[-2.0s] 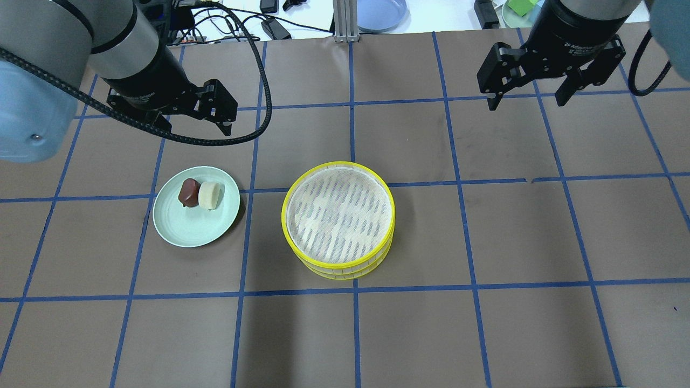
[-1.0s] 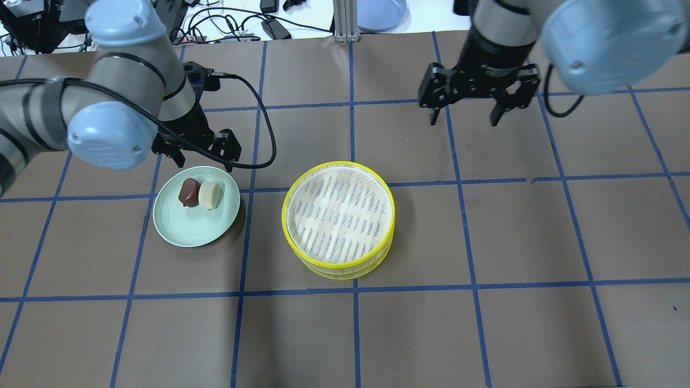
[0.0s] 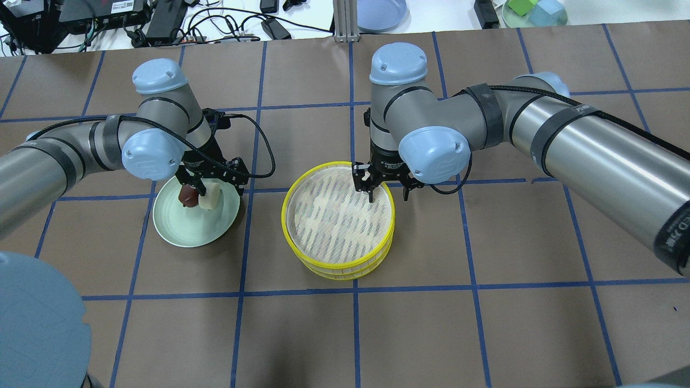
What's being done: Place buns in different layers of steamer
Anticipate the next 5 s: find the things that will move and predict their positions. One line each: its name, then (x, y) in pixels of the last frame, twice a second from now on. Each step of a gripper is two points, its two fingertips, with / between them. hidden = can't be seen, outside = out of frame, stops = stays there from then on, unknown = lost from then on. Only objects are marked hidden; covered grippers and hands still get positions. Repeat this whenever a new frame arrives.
white bun: (210, 195) (210, 195) (210, 195) (210, 195) (212, 194) (213, 191) (213, 184) (223, 175) (271, 164) (320, 183) (343, 196)
yellow-rimmed steamer tier: (339, 218) (340, 202) (374, 175) (455, 154) (484, 156) (499, 157) stops
yellow-rimmed steamer tier: (340, 230) (341, 217) (345, 205) stops
robot's left gripper: (202, 199)/(237, 198) (200, 194)/(235, 193) (195, 193)/(230, 192) (190, 195)/(226, 195) (196, 195)/(231, 194) (199, 197)/(229, 196) (211, 197)/(216, 197) (206, 173)/(209, 173) (264, 161)/(267, 161) (330, 181)/(333, 180) (339, 194)/(344, 193)
robot's right gripper: (368, 200)/(406, 198) (388, 194)/(394, 193) (419, 169)/(424, 169) (518, 142)/(523, 141) (550, 142)/(555, 141) stops

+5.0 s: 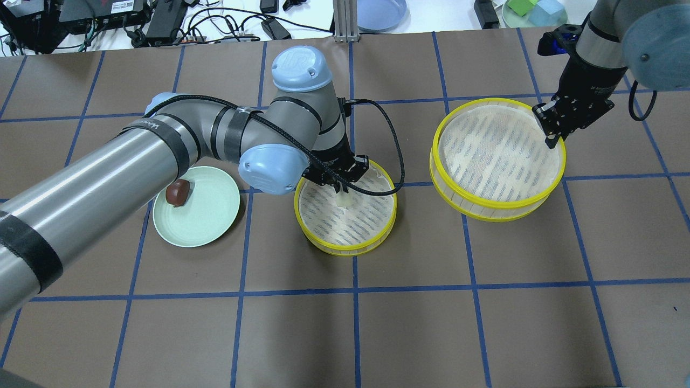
white bun: (342, 196) (352, 196) (371, 191) hidden hidden hidden hidden hidden hidden hidden hidden
brown bun: (178, 192) (178, 192) (178, 192) (178, 192) (178, 192) (178, 193) (178, 191) (178, 185) (178, 169) (207, 157) (243, 158)
yellow-rimmed steamer tier: (498, 160) (496, 160) (491, 162) (430, 168) (395, 177) (363, 185) (342, 191) stops
robot's left gripper: (339, 194)/(344, 193) (325, 195)/(357, 192) (280, 172)/(321, 173) (183, 153)/(223, 159) (158, 170)/(192, 174) (163, 193)/(197, 196) (164, 199)/(196, 202) (172, 200)/(184, 201) (171, 172)/(176, 173) (187, 142)/(191, 143) (236, 158)/(241, 159)
robot's right gripper: (548, 145)/(553, 145) (547, 146)/(551, 145) (543, 148)/(547, 147) (487, 161)/(492, 161) (410, 176)/(414, 176) (389, 188)/(393, 187) (393, 191)/(397, 190) (395, 187)/(399, 187) (395, 189)/(399, 189) (390, 191)/(406, 190) (384, 168)/(431, 165)

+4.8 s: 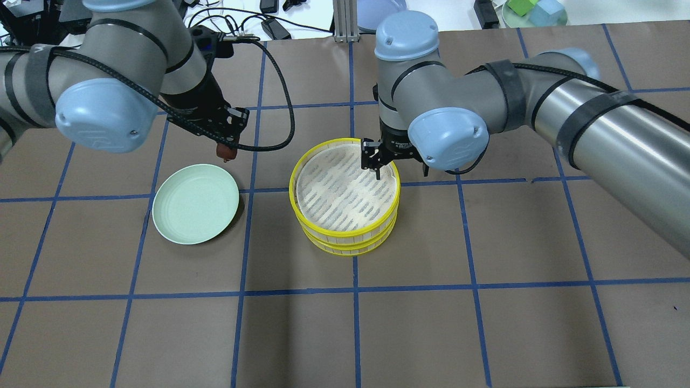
brown bun: (226, 149) (274, 173) (305, 186) (324, 192) (338, 197) stops
robot's left gripper: (219, 147)/(224, 148) (268, 173)/(273, 173) (300, 188)/(305, 188) (324, 188)/(328, 188) (334, 197)/(342, 196) (321, 198)/(358, 194) (300, 181)/(345, 177) (230, 153)/(279, 150) (155, 132)/(213, 128) (138, 124)/(198, 120) (140, 125)/(199, 122)
robot's right gripper: (382, 180)/(419, 177) (406, 148)/(460, 146) (446, 129)/(505, 127) stops

